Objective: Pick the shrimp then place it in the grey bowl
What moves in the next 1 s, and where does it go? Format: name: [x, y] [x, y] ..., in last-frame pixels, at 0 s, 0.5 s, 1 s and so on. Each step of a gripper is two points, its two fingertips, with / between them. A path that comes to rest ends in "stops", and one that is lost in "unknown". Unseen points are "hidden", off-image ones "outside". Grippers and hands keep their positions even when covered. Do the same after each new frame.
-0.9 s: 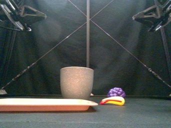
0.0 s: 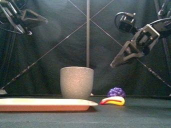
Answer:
right gripper: [111, 66]/[112, 67] [108, 83]/[106, 81] [118, 99]/[116, 94]

